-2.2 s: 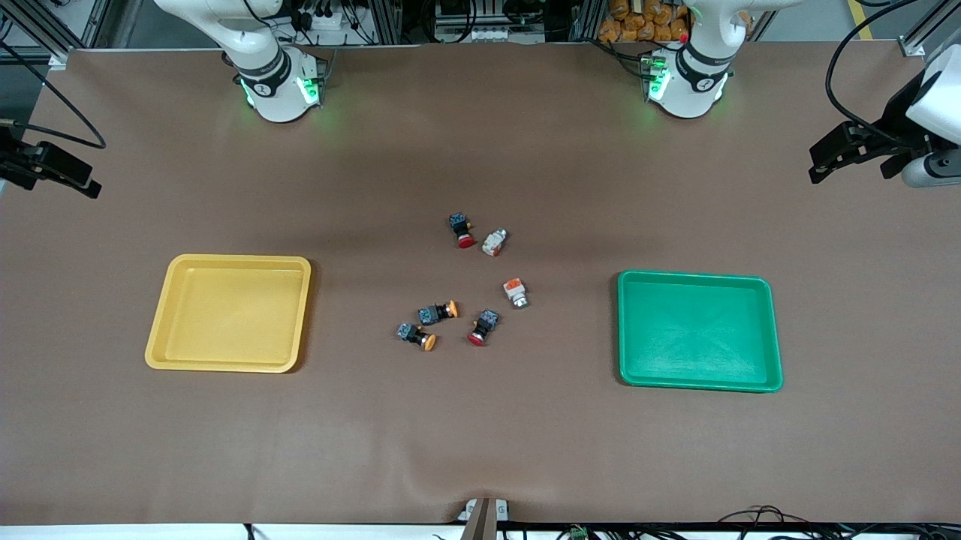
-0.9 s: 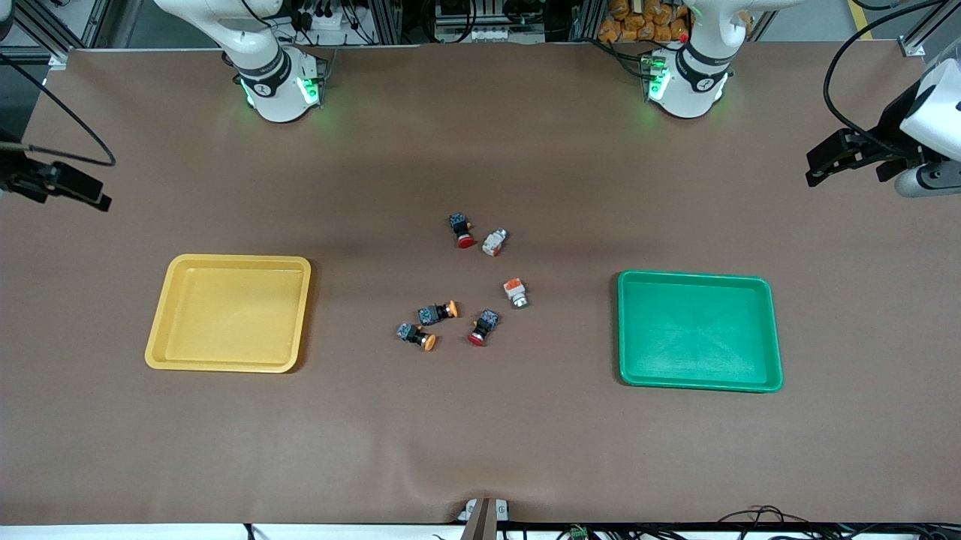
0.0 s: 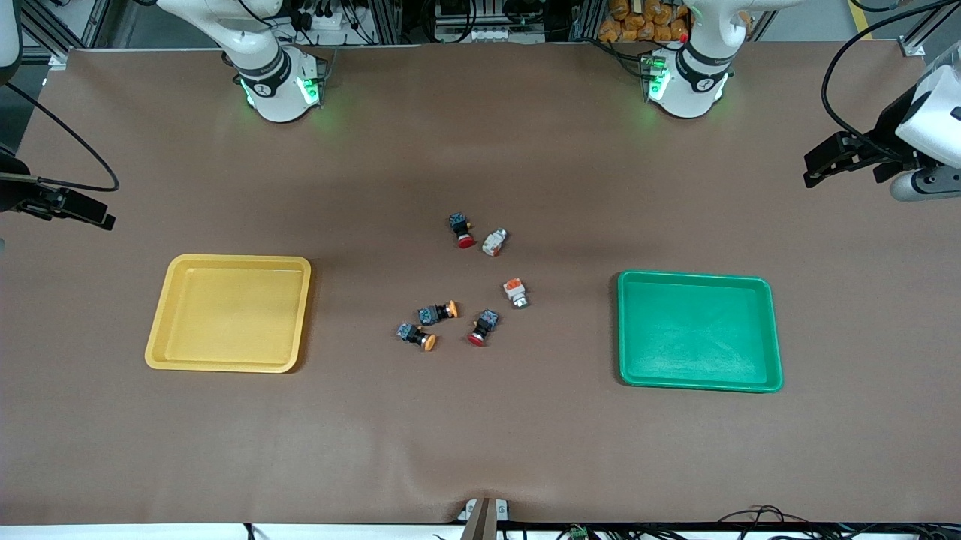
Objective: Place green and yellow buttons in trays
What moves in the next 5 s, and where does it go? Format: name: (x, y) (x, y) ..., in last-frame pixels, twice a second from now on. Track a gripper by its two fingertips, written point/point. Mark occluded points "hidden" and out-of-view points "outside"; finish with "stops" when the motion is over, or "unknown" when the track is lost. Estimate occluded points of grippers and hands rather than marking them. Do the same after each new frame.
robot's left gripper: (809, 185)/(873, 178) (814, 184)/(877, 177) (788, 207)/(847, 201) (694, 258)/(744, 253) (579, 276)/(620, 264) (556, 288)/(595, 276) (512, 298)/(548, 285) (498, 298)/(533, 284) (506, 297)/(521, 290) (542, 330)/(558, 322) (650, 331)/(668, 324)
robot's right gripper: (56, 215)/(111, 224) (88, 245)/(139, 253) (98, 243)/(149, 252) (163, 244)/(203, 271) (246, 265)/(273, 303) (273, 284)/(292, 326) (342, 299)/(351, 341) (376, 307)/(380, 349) (396, 314)/(399, 353) (404, 318)/(407, 349) (409, 325)/(411, 346)

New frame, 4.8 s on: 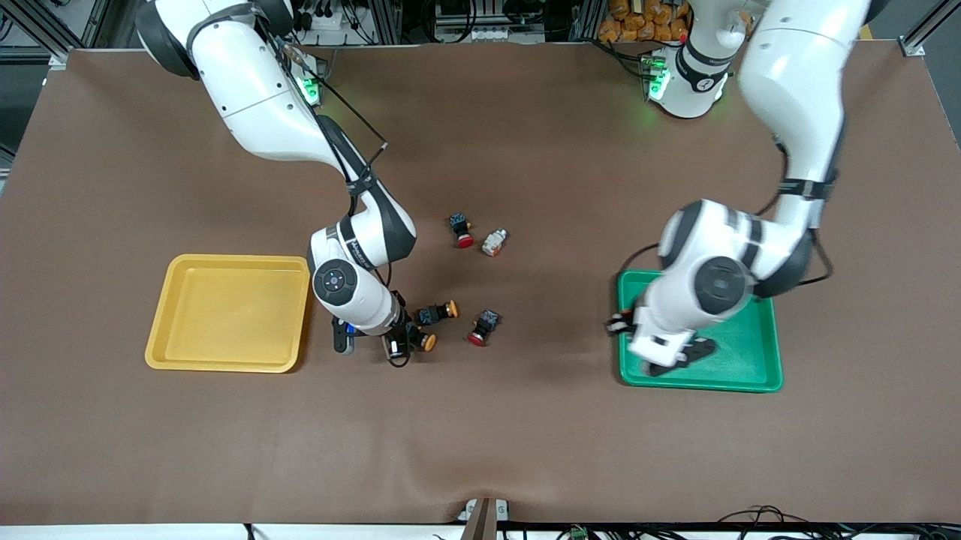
yellow-capped push button: (416, 336) (400, 348) (325, 360) (227, 321) (204, 311) (215, 314) (215, 314) (215, 314) hidden hidden (215, 314)
robot's left gripper: (617, 329)/(635, 322) (693, 328)/(711, 321) (700, 334)/(717, 327) (697, 342)/(731, 328) (615, 320)/(652, 301) (522, 291)/(550, 264) (499, 261)/(520, 231) (492, 260)/(510, 229) (492, 258)/(509, 228) (489, 253)/(501, 233) (496, 265)/(508, 245)
robot's right gripper: (408, 321)/(410, 348) (394, 338)/(396, 357) (308, 348)/(314, 368) (203, 321)/(219, 332) (194, 313)/(210, 319) (192, 314)/(216, 322) (175, 310)/(209, 322) (213, 303)/(245, 325) (286, 297)/(312, 330) (359, 294)/(374, 333) (404, 297)/(417, 334)

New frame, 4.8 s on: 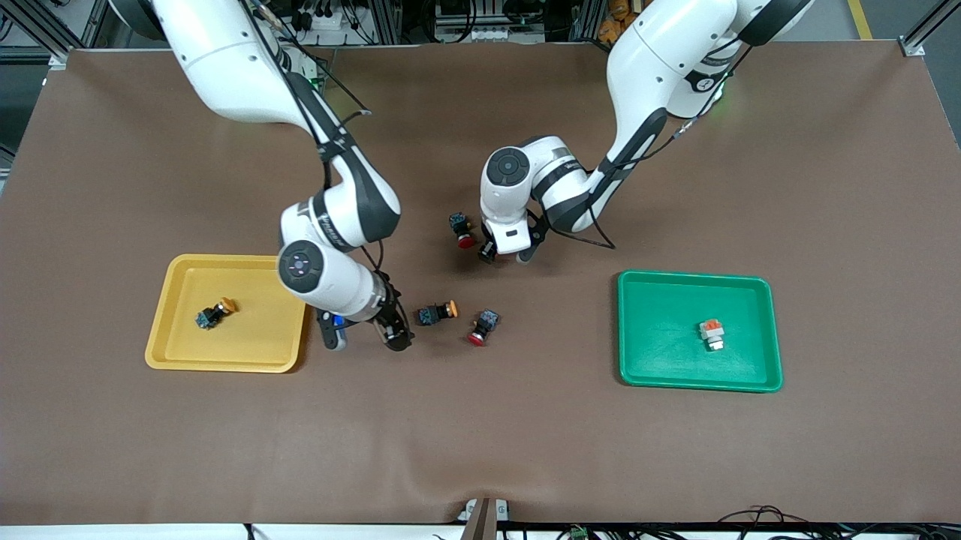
yellow-capped push button: (437, 312) (437, 312) (438, 315) (379, 316) (294, 313) (256, 312) stops
robot's left gripper: (491, 258)/(504, 238) (539, 296)/(553, 275) (618, 328)/(636, 309) (650, 328)/(669, 310) (659, 330)/(678, 312) (656, 338)/(684, 312) (654, 336)/(683, 310) (671, 332)/(710, 307) (708, 307)/(757, 288) (766, 254)/(825, 242) (821, 198)/(886, 193)
robot's right gripper: (398, 297)/(411, 335) (419, 303)/(430, 338) (426, 316)/(430, 332) (363, 320)/(372, 335) (273, 319)/(285, 331) (246, 318)/(258, 328) (234, 316)/(251, 330) (207, 342)/(235, 364) (144, 347)/(180, 367) (90, 277)/(141, 291) (30, 196)/(93, 200)

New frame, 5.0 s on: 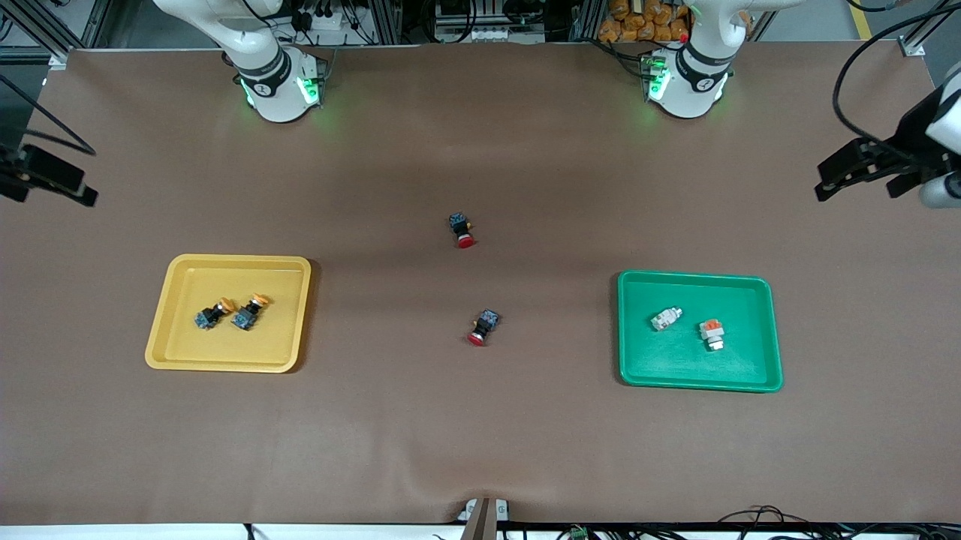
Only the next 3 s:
robot's left gripper: (821, 198)/(886, 193) (831, 180)/(896, 176) (802, 156)/(867, 156) (783, 146)/(848, 147) (806, 133)/(871, 130) stops
robot's right gripper: (30, 196)/(93, 200) (29, 187)/(91, 182) (30, 176)/(93, 171) (28, 177)/(96, 172) (25, 178)/(93, 172) (33, 180)/(99, 173) (36, 181)/(101, 173)

